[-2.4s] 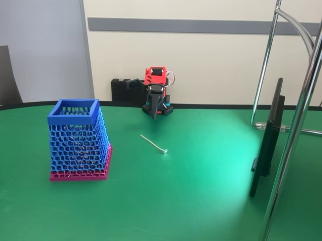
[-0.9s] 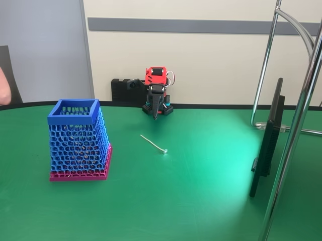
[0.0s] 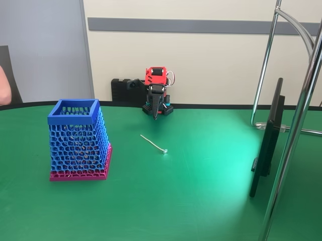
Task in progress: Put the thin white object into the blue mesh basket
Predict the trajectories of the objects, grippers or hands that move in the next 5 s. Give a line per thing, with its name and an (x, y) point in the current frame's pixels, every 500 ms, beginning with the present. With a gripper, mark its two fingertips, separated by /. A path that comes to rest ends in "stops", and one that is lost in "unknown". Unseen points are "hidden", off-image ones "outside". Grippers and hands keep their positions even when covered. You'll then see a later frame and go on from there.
black robot gripper: (155, 119)/(156, 118) (154, 122)/(155, 120) (158, 118)/(160, 118) (162, 125)/(165, 124) (160, 136)/(165, 135) (160, 144)/(164, 143) (161, 149)/(165, 148) (163, 151)/(166, 150) stops

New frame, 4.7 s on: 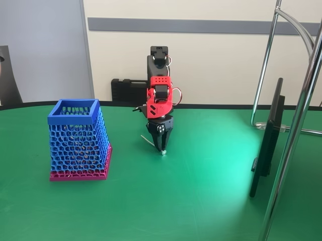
thin white stick with clear round head: (153, 145) (154, 145) (153, 145) (152, 145) (151, 146) (152, 142) (148, 104) (97, 64) (88, 74) (80, 84) (83, 92)
black robot gripper: (160, 152)/(165, 151) (160, 152)/(165, 151) (159, 154)/(164, 152) (159, 155)/(164, 153) (162, 155)/(165, 153) (167, 147)/(169, 145) (171, 103)/(173, 102) (113, 60)/(116, 61) (98, 65)/(103, 69) (83, 70)/(89, 76) (85, 79)/(92, 86)

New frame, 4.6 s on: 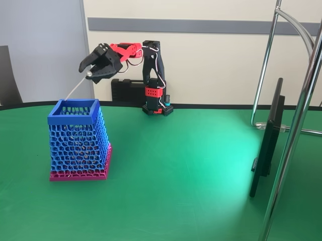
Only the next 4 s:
thin white stick with clear round head: (78, 86) (85, 94) (85, 104) (80, 115) (78, 119) stops
black robot gripper: (80, 71)/(87, 78) (86, 81)/(93, 88) (86, 82)/(93, 90) (81, 78)/(88, 87) (96, 84)/(102, 91) (126, 95)/(129, 98) (149, 106)/(150, 105) (152, 111)/(153, 111) (154, 117)/(155, 116)

